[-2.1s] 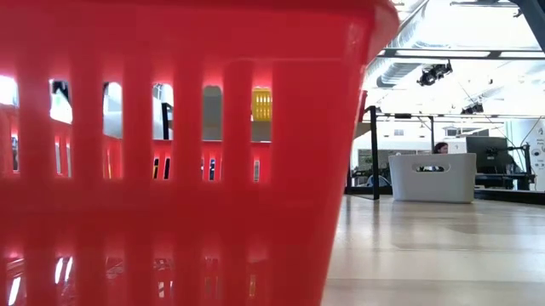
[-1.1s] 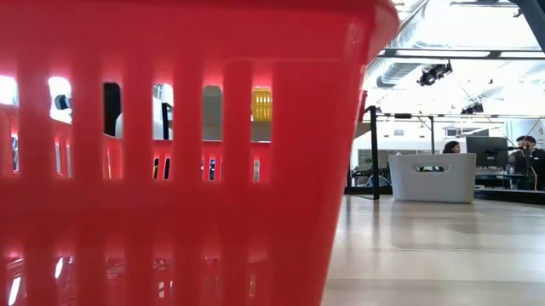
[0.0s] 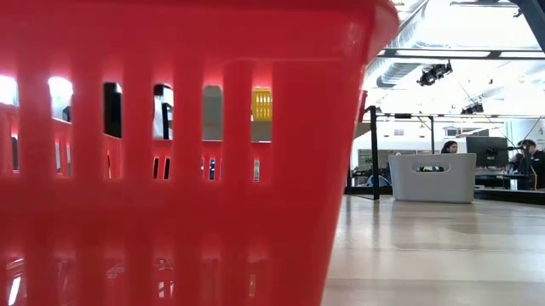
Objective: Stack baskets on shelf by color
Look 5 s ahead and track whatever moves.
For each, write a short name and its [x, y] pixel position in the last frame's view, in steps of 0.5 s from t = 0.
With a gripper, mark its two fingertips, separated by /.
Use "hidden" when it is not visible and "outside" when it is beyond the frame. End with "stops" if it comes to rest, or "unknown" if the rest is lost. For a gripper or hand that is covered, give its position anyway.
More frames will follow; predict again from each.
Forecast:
yellow slotted basket: [121, 177] [121, 177] [121, 177] [110, 158] [118, 104] hidden hidden hidden hidden hidden [234, 70]
left gripper: [92, 174]/[109, 174] [93, 174]/[102, 174] [94, 173]/[99, 173] [84, 155]/[89, 155] [86, 101]/[91, 101] outside outside outside outside outside outside

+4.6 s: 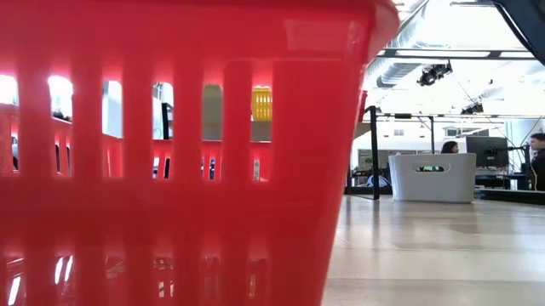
yellow slotted basket: hidden [234, 70] [234, 75] hidden hidden hidden hidden hidden hidden [277, 85] [278, 102]

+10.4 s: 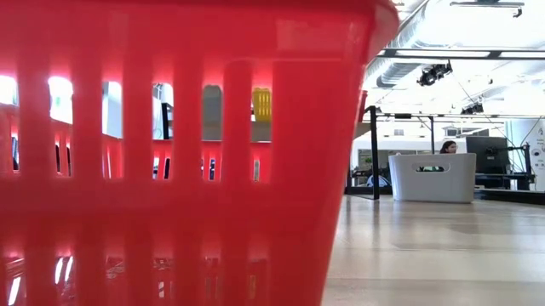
red slotted basket: [170, 157] [170, 157] [170, 157] [179, 156] [223, 144] [271, 98] [262, 43] [284, 19] [314, 11] [333, 26] [340, 55]
left gripper: outside outside outside outside [110, 53]/[117, 50] [119, 53]/[125, 50] [127, 54]/[133, 51] [139, 50]/[145, 48] [142, 51]/[148, 47] [146, 55]/[154, 49] [150, 59]/[161, 54]
right gripper: outside outside outside outside [239, 132]/[248, 145] [351, 25]/[361, 30] outside outside [339, 0]/[343, 0] [343, 20]/[347, 21] [348, 53]/[352, 55]

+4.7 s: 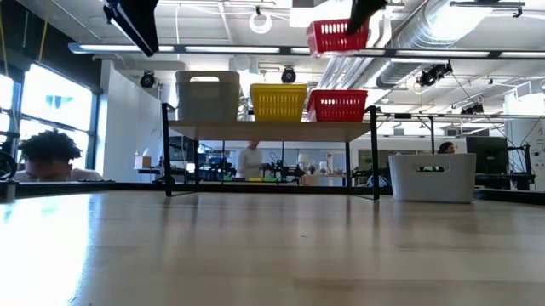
red slotted basket: [338, 37] [339, 65] [334, 83] [337, 88] [336, 88] [336, 101] stops
left gripper: [148, 57]/[158, 51] [151, 61]/[162, 55] [151, 61]/[163, 56] [152, 61]/[163, 56] [152, 61]/[163, 56] [154, 60]/[166, 55] [161, 58]/[172, 53] stops
right gripper: [346, 33]/[349, 35] [347, 64]/[351, 65] [341, 81]/[345, 82] [344, 84]/[348, 86] [341, 85]/[345, 87] [351, 80]/[355, 81] [377, 79]/[382, 80] [399, 82]/[408, 83] [419, 107]/[431, 107] [441, 143]/[456, 142] [459, 171]/[475, 170]

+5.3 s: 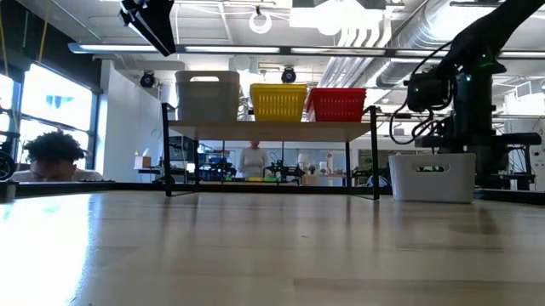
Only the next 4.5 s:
white bin with handle cutouts: [433, 178] [427, 145] [422, 113] [410, 79] [369, 39] [319, 16] [264, 38] [223, 90] [219, 149] [223, 161]
left gripper: [165, 56]/[175, 52] [165, 56]/[175, 52] [165, 56]/[175, 52] [165, 56]/[174, 52] [165, 54]/[173, 50] [162, 47]/[168, 43] [149, 33]/[155, 30] [129, 22]/[135, 20] [120, 37]/[128, 34] [123, 34]/[131, 31]
right gripper: [465, 184]/[482, 184] [458, 147]/[471, 147] [452, 109]/[460, 109] [439, 72]/[444, 72] [402, 41]/[407, 42] [354, 28]/[359, 30] [303, 58]/[309, 60] [273, 111]/[279, 114] [275, 163]/[282, 165] [282, 170]/[289, 172]

